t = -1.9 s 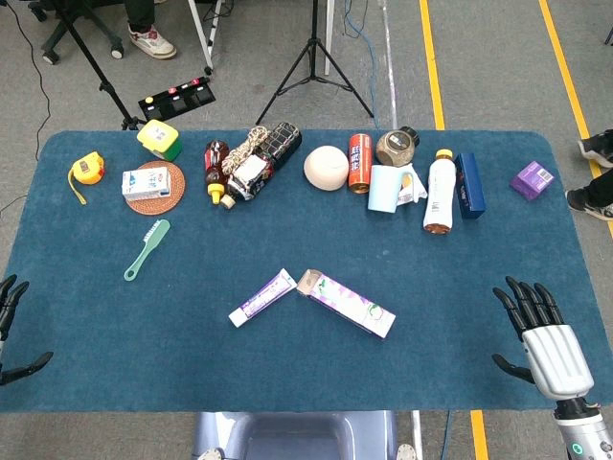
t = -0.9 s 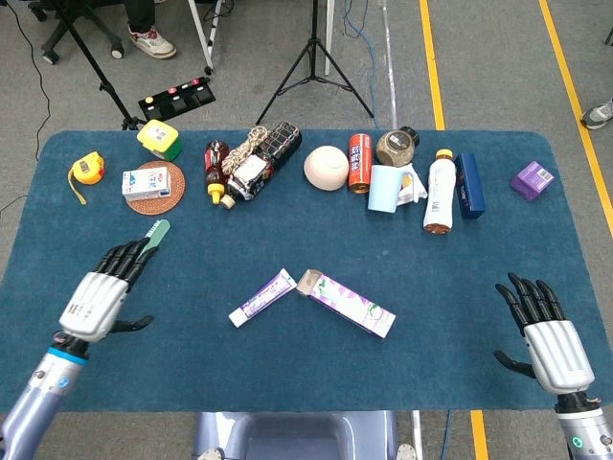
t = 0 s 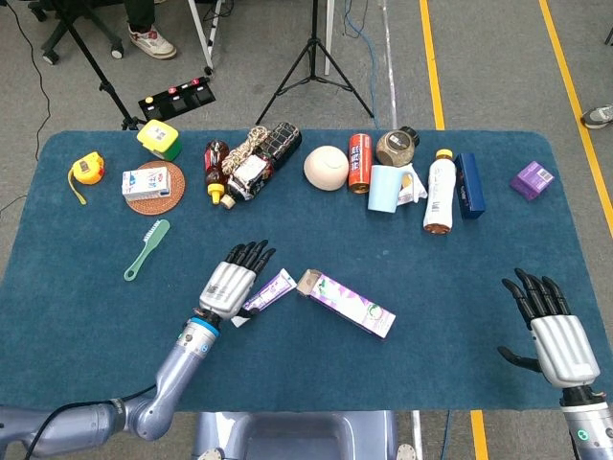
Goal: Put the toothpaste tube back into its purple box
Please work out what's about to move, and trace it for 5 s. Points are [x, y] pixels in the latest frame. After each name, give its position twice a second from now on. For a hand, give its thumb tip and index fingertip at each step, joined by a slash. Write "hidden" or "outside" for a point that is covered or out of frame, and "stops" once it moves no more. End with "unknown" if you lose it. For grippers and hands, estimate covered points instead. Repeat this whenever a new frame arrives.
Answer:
purple and white toothpaste tube: [262, 298] [262, 298] [257, 297] [245, 296] [236, 295] [235, 295] [235, 295] [235, 295] [237, 293] [223, 283] [171, 252]
left robot hand: [258, 310]/[275, 249] [284, 307]/[304, 249] [270, 293]/[292, 237] [252, 281]/[267, 224] [215, 275]/[227, 217] [203, 283]/[232, 243] [223, 299]/[252, 271] [240, 306]/[265, 285] [242, 300]/[261, 283] [227, 287]/[241, 269] [173, 256]/[184, 234]
right robot hand: [498, 348]/[503, 280] [498, 347]/[503, 279] [497, 348]/[502, 279] [496, 348]/[500, 279] [495, 349]/[498, 281] [494, 350]/[497, 282] [494, 348]/[498, 281] [496, 347]/[500, 279] [496, 347]/[501, 279] [493, 349]/[496, 281] [470, 345]/[462, 279]

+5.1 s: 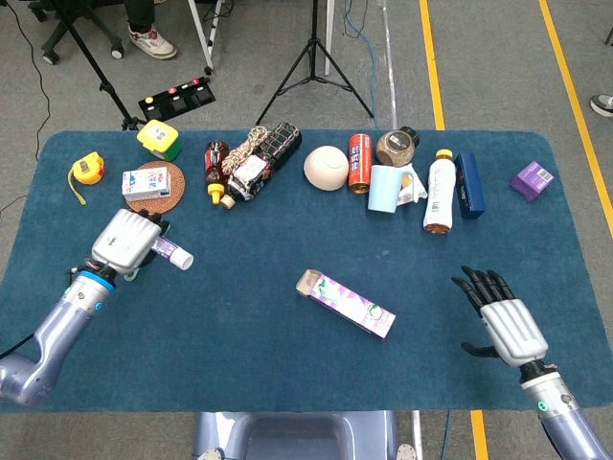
purple and white toothpaste tube: [156, 244] [115, 226] [108, 225] [103, 225] [100, 226] [99, 229] [123, 238] [175, 251] [222, 262] [236, 261] [241, 258]
long purple toothpaste box: [347, 303] [347, 303] [347, 303] [350, 295] [351, 293] [349, 290] [334, 283] [314, 289] [311, 283] stops
left robot hand: [158, 248]/[169, 225] [120, 237]/[125, 208] [115, 236]/[119, 208] [111, 236]/[116, 209] [108, 237]/[112, 210] [107, 239]/[111, 213] [128, 248]/[135, 222] [176, 258]/[188, 233] [221, 269]/[236, 244] [237, 268]/[252, 242] [244, 268]/[260, 241]
right robot hand: [463, 344]/[452, 278] [388, 353]/[364, 288] [356, 346]/[330, 285] [373, 319]/[354, 261] [370, 317]/[350, 261] [364, 312]/[350, 267] [348, 306]/[339, 266] [335, 311]/[320, 270] [331, 306]/[317, 265] stops

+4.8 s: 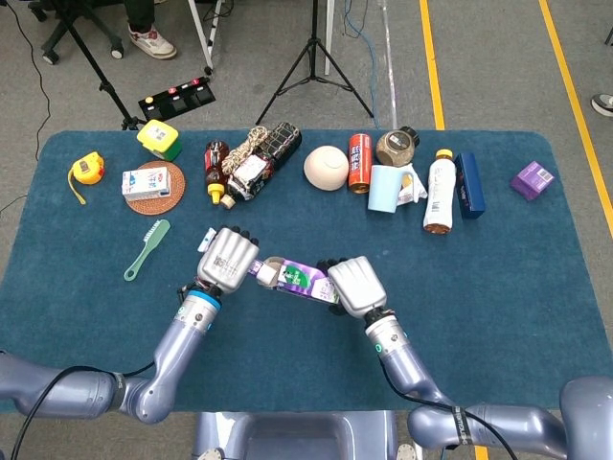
purple and white toothpaste tube: [238, 259] [246, 257] [257, 261] [265, 263] [297, 248] [352, 220] hidden hidden hidden hidden hidden
long purple toothpaste box: [310, 282] [310, 282] [308, 281] [312, 272] [327, 258] [356, 223] [355, 230] [351, 265] [354, 279] stops
left robot hand: [241, 268]/[257, 242] [249, 266]/[264, 240] [262, 272]/[277, 245] [271, 273]/[287, 246] [261, 247]/[287, 192] [184, 202]/[193, 129] [158, 206]/[162, 136] [127, 216]/[127, 151] [118, 227]/[118, 165] [89, 259]/[83, 195] [26, 324]/[5, 265]
right robot hand: [329, 307]/[317, 265] [328, 308]/[317, 265] [326, 308]/[316, 264] [327, 302]/[321, 257] [331, 287]/[335, 239] [352, 256]/[374, 207] [358, 261]/[369, 212] [366, 288]/[357, 247] [368, 300]/[344, 250] [390, 293]/[368, 232] [470, 285]/[470, 218]

